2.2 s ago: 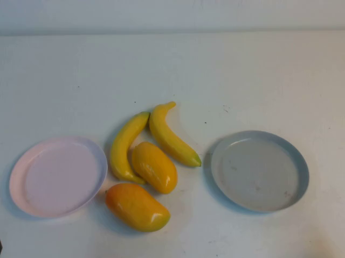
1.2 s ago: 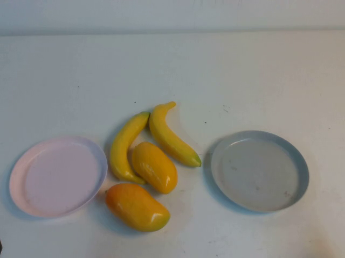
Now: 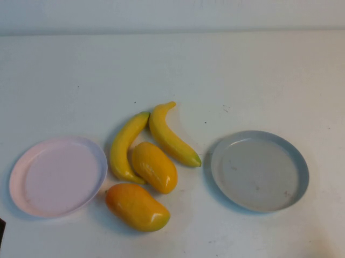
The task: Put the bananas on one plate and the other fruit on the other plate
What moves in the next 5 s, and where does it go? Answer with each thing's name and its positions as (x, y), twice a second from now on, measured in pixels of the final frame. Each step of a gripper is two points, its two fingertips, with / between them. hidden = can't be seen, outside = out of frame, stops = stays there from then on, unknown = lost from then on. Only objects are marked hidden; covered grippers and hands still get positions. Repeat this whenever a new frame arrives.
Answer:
robot's left gripper: outside (2, 206)/(2, 206) (48, 212)/(48, 212) (83, 189)/(83, 189) (140, 185)/(140, 185) (142, 171)/(142, 171) (118, 212)/(118, 212) (139, 177)/(132, 215) (138, 188)/(126, 226) (142, 187)/(132, 224) (142, 193)/(131, 229)

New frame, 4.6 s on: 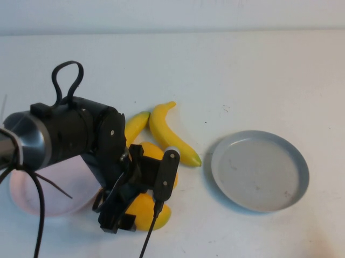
orange-red mango: (137, 208) (137, 209) (123, 197) (87, 165) (55, 168) (45, 172) stops
robot's left gripper: (142, 190)/(131, 226) (142, 193)/(131, 229) (142, 200)/(135, 231) (92, 151)/(112, 175) (47, 159)/(73, 171) (32, 163)/(63, 174) (51, 124)/(81, 139) (127, 153)/(160, 154) (142, 163)/(176, 163) (143, 160)/(175, 160) (139, 164)/(169, 174)

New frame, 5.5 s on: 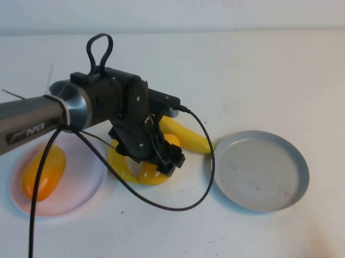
yellow mango: (159, 160) (162, 159) (145, 145) (120, 145) (80, 169) (75, 178) (78, 181) stops
robot's left gripper: (143, 160)/(168, 171) (149, 162)/(171, 170) (143, 142)/(168, 150) (109, 146)/(135, 158) (56, 177)/(84, 185) (59, 182)/(93, 189) (57, 161)/(69, 164) (37, 187)/(37, 187) (34, 177)/(35, 177) outside outside

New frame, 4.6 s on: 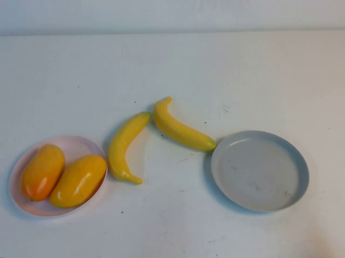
robot's right gripper: outside outside outside outside outside outside outside (290, 137)/(290, 137) (213, 111)/(214, 111) (179, 137)/(189, 119) (177, 141)/(187, 121)

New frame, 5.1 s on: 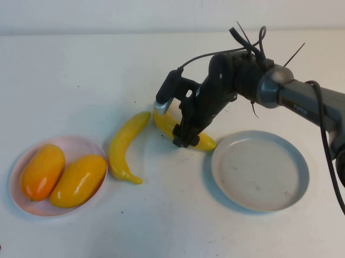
longer yellow banana: (178, 128) (181, 126) (196, 79) (269, 76) (292, 164) (284, 170) (276, 176) stops
curved yellow banana: (123, 148) (123, 148) (123, 148) (123, 148) (123, 148) (123, 148) (123, 148) (123, 148) (123, 148) (144, 142) (173, 141)
robot's right gripper: (178, 142)/(188, 122) (180, 139)/(186, 127) (189, 91)/(201, 82) (263, 88)/(283, 82) (274, 171)/(293, 167) (264, 185)/(290, 180) (210, 139)/(238, 140) (130, 141)/(156, 140) (111, 141)/(136, 140) (133, 147)/(149, 145) (148, 135)/(163, 131)

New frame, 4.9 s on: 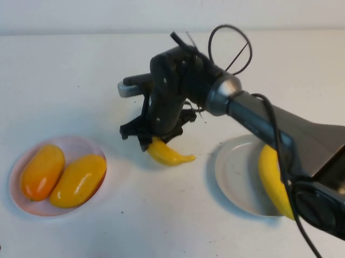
curved yellow banana: (160, 138) (224, 153) (245, 169) (242, 176) stops
robot's right gripper: (145, 146)/(160, 142) (215, 134)/(234, 131) (226, 168)/(244, 168) (230, 169)/(254, 169) (287, 204)/(288, 203) (344, 220)/(344, 220) outside outside outside stops

